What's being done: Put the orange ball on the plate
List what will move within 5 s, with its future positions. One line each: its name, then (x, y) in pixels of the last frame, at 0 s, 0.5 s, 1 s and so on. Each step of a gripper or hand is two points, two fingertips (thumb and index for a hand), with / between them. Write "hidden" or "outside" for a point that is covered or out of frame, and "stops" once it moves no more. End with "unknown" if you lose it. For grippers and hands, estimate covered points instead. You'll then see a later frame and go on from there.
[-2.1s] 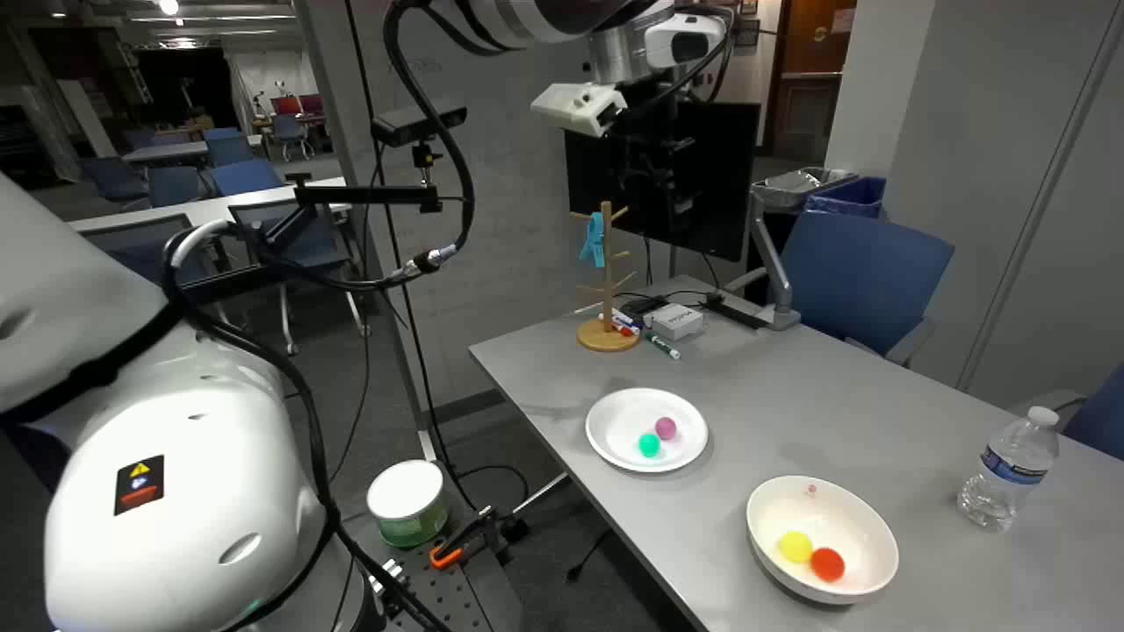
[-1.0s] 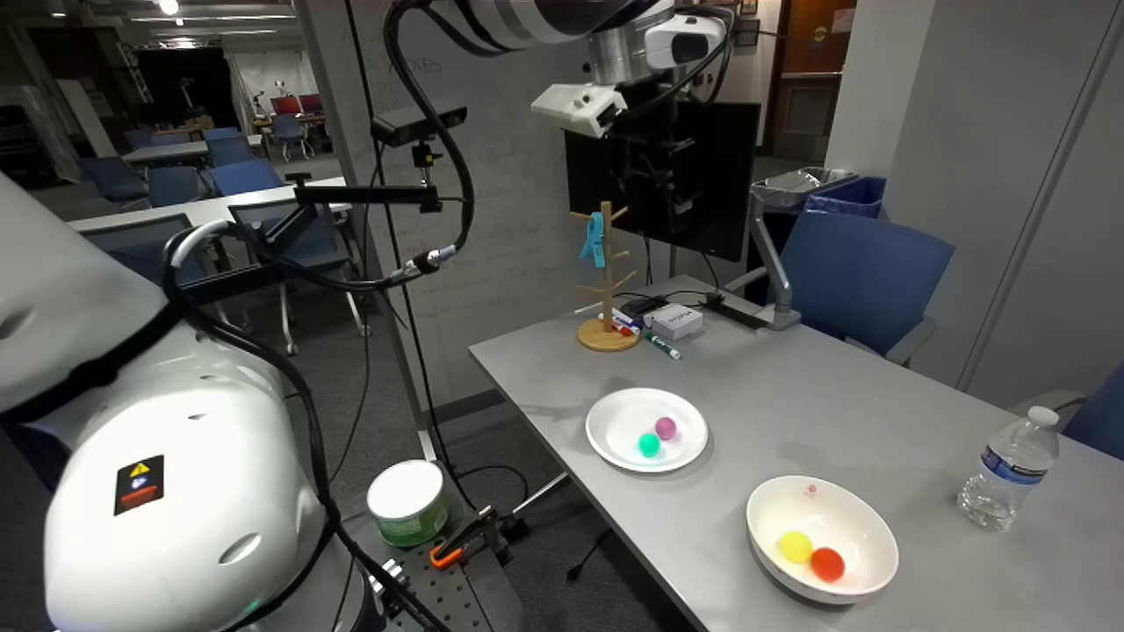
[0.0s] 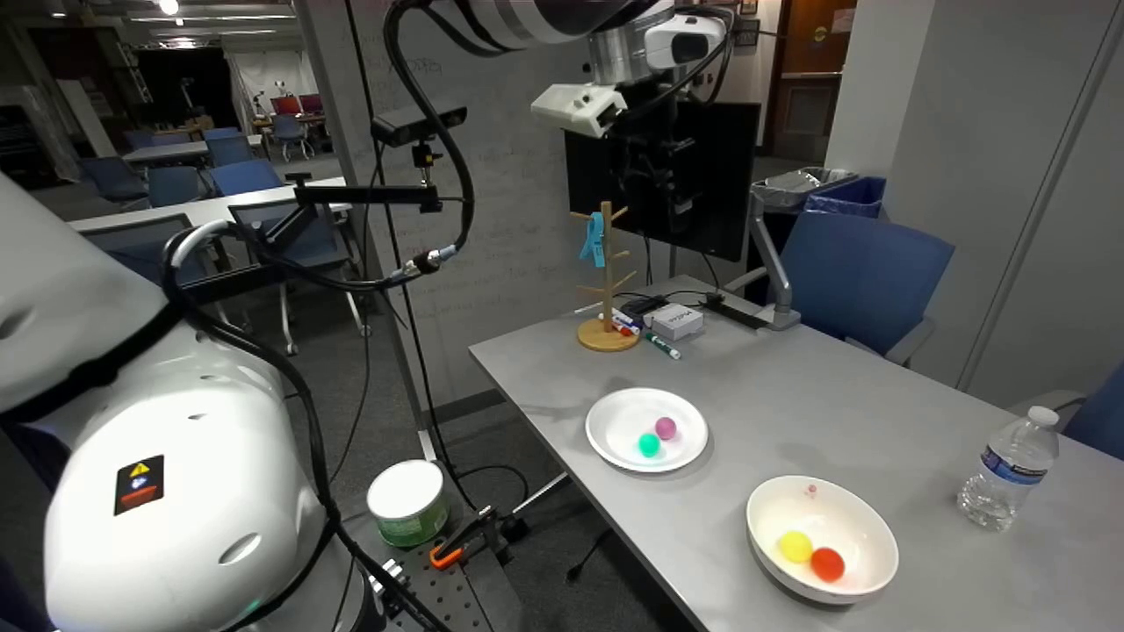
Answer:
human hand: outside outside outside outside outside outside outside (58, 369)/(90, 400) outside (44, 386)/(84, 400) (56, 391)/(93, 407)
gripper: (682, 227)/(640, 208) (682, 228)/(640, 210) (720, 267)/(678, 245) (778, 315)/(737, 286) (778, 318)/(739, 288) (789, 388)/(776, 354) (775, 465)/(785, 426) (790, 501)/(807, 459) (794, 504)/(811, 462) (797, 540)/(818, 495) (791, 534)/(813, 491)

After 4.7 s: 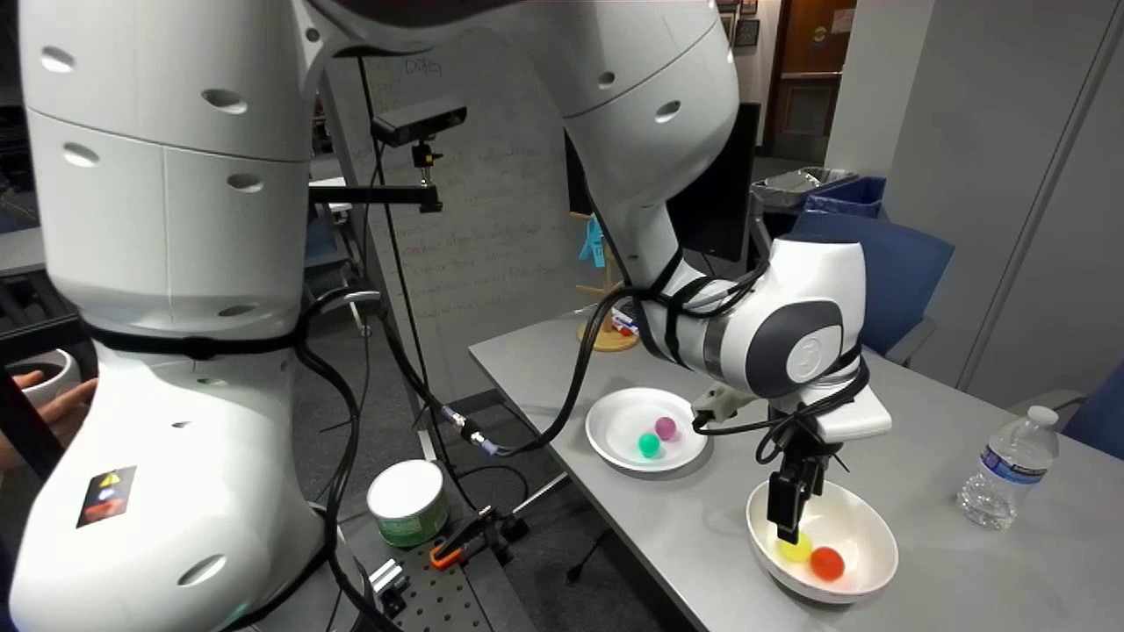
orange ball: (827, 564) (827, 564) (827, 564) (827, 564) (828, 565) (831, 566) (832, 542) (832, 505) (832, 468) (787, 422) (714, 408)
human hand: (40, 376)/(95, 383) (70, 405)/(92, 429) (74, 416)/(94, 441) (77, 425)/(97, 451) (76, 438)/(98, 463) (77, 436)/(98, 462) (70, 403)/(90, 434) (59, 358)/(77, 395) (49, 312)/(65, 356) (28, 270)/(79, 278) (77, 284)/(96, 314)
gripper: (789, 539)/(812, 494) (803, 547)/(824, 504) (816, 568)/(841, 525) (817, 580)/(847, 539) (813, 585)/(845, 545) (824, 592)/(850, 560) (835, 585)/(849, 567) (835, 567)/(848, 549) (845, 498)/(854, 479) (796, 441)/(803, 424) (714, 422)/(721, 407)

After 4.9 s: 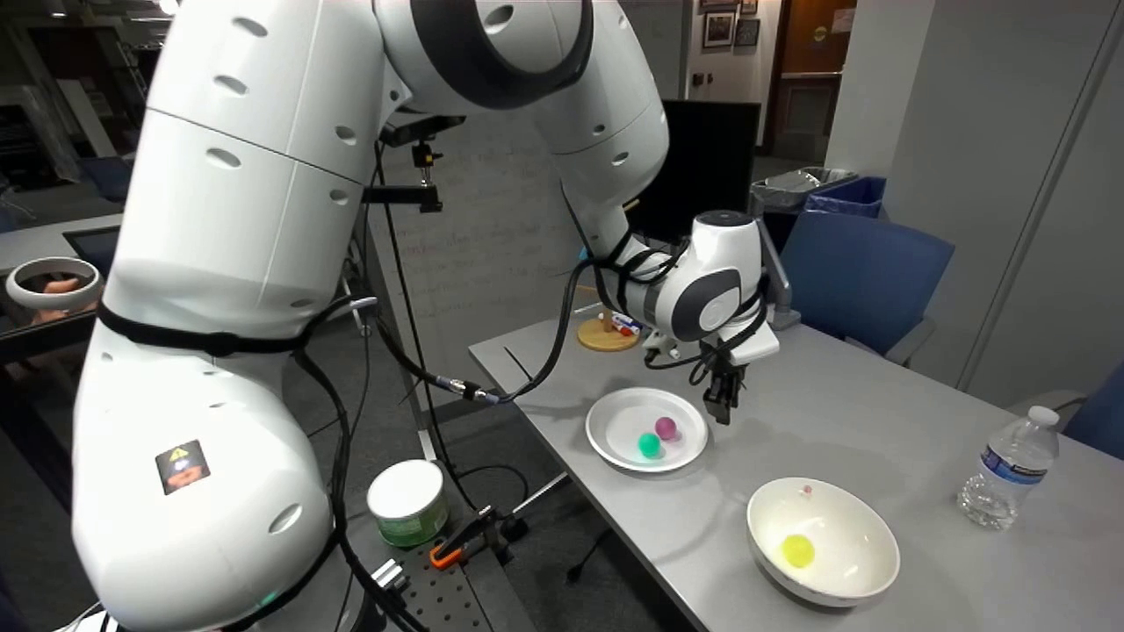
orange ball: (720, 406) (676, 422) (669, 444) stops
human hand: (76, 283)/(95, 311) (85, 291)/(100, 334) (83, 290)/(102, 332) (32, 265)/(95, 276) outside outside outside outside outside outside outside
gripper: (724, 422)/(731, 406) (675, 434)/(683, 420) (664, 452)/(676, 426) (667, 455)/(681, 423) (683, 432)/(697, 402) (725, 401)/(732, 368) (726, 370)/(728, 338) (715, 366)/(718, 334) stops

